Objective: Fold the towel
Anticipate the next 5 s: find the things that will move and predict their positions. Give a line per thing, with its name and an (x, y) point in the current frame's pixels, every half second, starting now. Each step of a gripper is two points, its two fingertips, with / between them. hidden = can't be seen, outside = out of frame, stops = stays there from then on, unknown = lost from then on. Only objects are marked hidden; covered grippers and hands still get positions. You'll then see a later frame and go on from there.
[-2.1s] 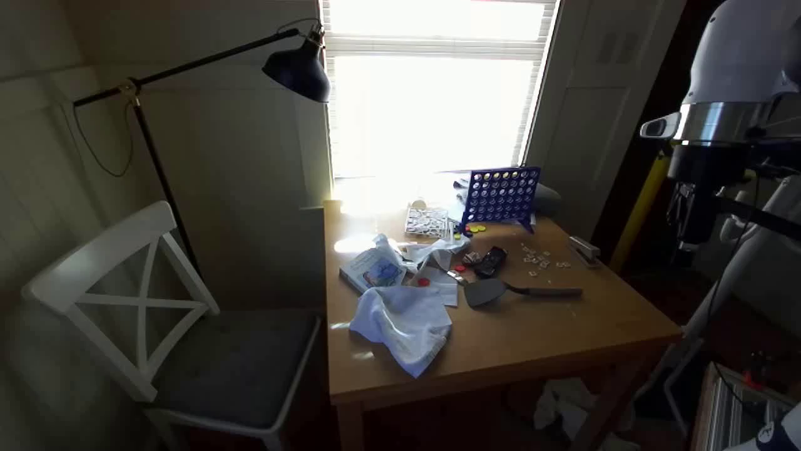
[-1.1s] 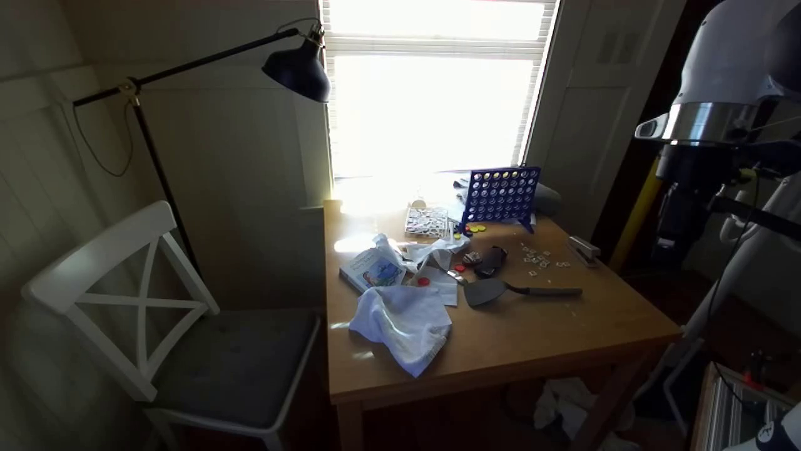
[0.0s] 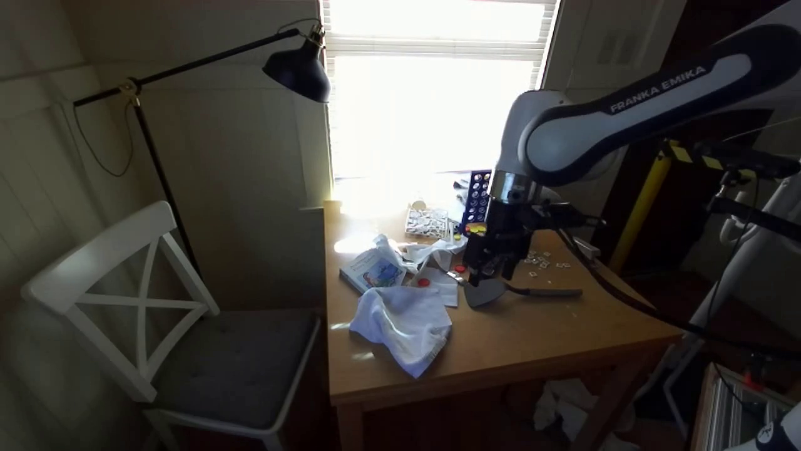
gripper: (506, 277)/(476, 283) (501, 288)/(473, 295) (481, 308)/(457, 315) (467, 318)/(441, 325) (468, 319)/(441, 326) (448, 317)/(421, 324) (443, 328)/(417, 336) (440, 330)/(414, 337) (430, 334)/(416, 338) (421, 330)/(420, 330) (419, 296)/(418, 296)

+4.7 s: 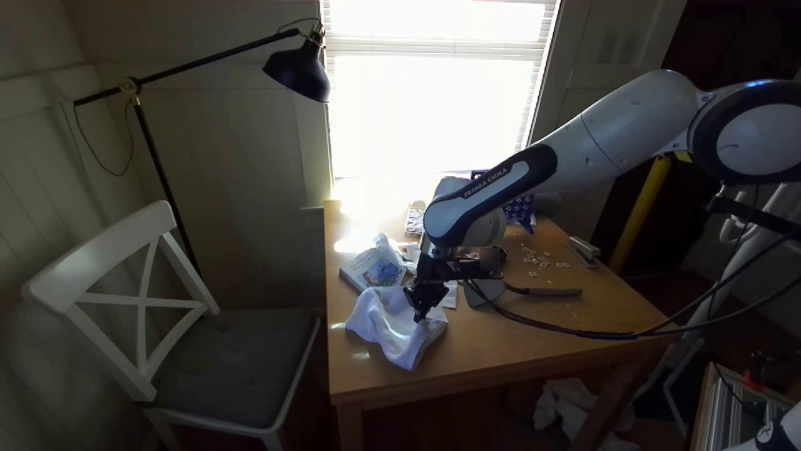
white towel: (397, 324) (408, 318) (420, 312) (430, 306) stops
gripper: (421, 323)/(420, 323) (422, 272)/(420, 272) (444, 239)/(443, 238) (464, 258)/(462, 257) (468, 269)/(467, 268) (450, 260)/(449, 259) (435, 278)/(434, 278) (434, 286)/(432, 286) (440, 281)/(439, 280) (436, 272)/(435, 271) (447, 274)/(446, 273)

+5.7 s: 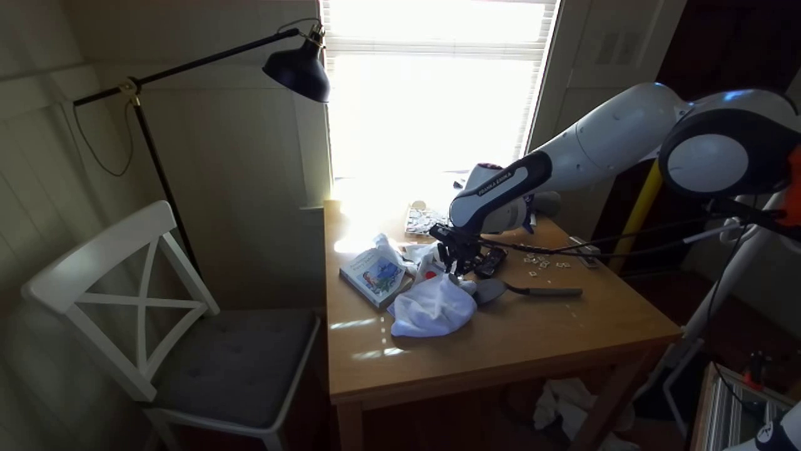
white towel: (433, 309) (433, 309) (433, 309) (433, 309) (433, 309) (433, 309) (433, 309) (436, 304) (440, 296) (443, 293) (444, 301)
gripper: (454, 280)/(448, 276) (460, 275)/(440, 263) (466, 284)/(436, 271) (486, 305)/(454, 302) (500, 303)/(472, 307) (492, 298)/(466, 303) (479, 303)/(457, 309) (468, 311)/(460, 314) (469, 293)/(468, 293) (467, 254)/(466, 253) (467, 298)/(465, 298)

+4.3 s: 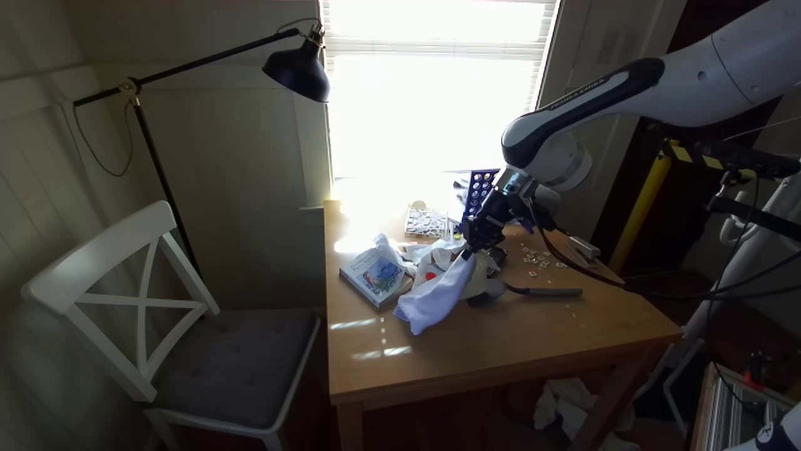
white towel: (443, 291) (444, 298) (444, 306) (439, 307) (431, 305) stops
gripper: (468, 261)/(467, 260) (467, 281)/(466, 281) (456, 303)/(455, 303) (432, 288)/(431, 288) (414, 293)/(406, 292) (435, 282)/(410, 281) (458, 279)/(428, 276) (477, 286)/(447, 283) (490, 276)/(465, 275) (483, 274)/(465, 279) (475, 277)/(463, 284)

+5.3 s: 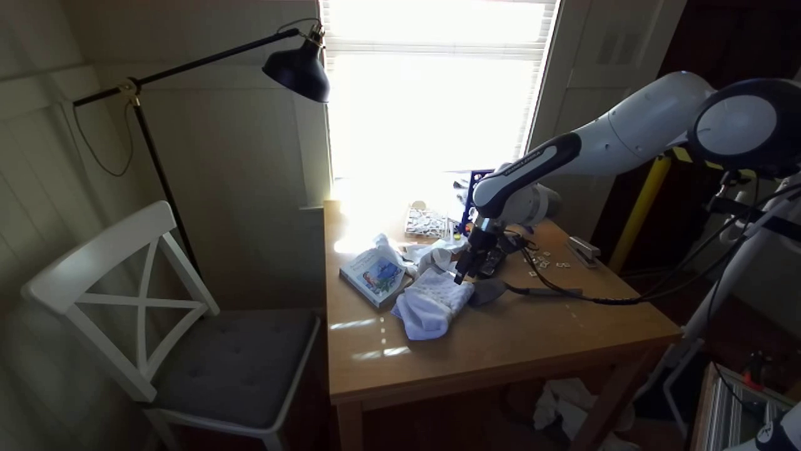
white towel: (432, 304) (431, 304) (431, 304) (431, 304) (437, 292) (441, 274) (436, 240) (427, 217) (432, 234) (441, 250) (428, 255)
gripper: (472, 277)/(459, 284) (464, 283)/(451, 288) (459, 284)/(448, 288) (453, 287)/(448, 289) (455, 280)/(454, 280) (457, 243)/(456, 243) (440, 203)/(439, 204) (437, 181)/(437, 182) (447, 197)/(446, 198) (452, 213)/(452, 214) (431, 201)/(431, 201)

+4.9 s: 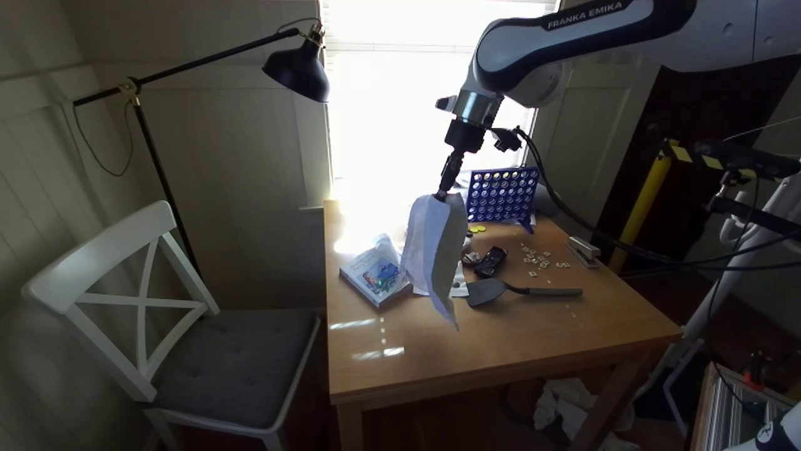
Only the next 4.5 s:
white towel: (434, 252) (409, 263) (417, 284) (431, 295) (438, 293) (437, 299) stops
gripper: (439, 205)/(439, 206) (412, 212)/(412, 212) (421, 240)/(421, 240) (459, 263)/(458, 263) (459, 250)/(458, 250) (435, 270)/(434, 270) (428, 295)/(427, 296) (424, 312)/(424, 314) (419, 295)/(417, 305) (427, 269)/(425, 281)

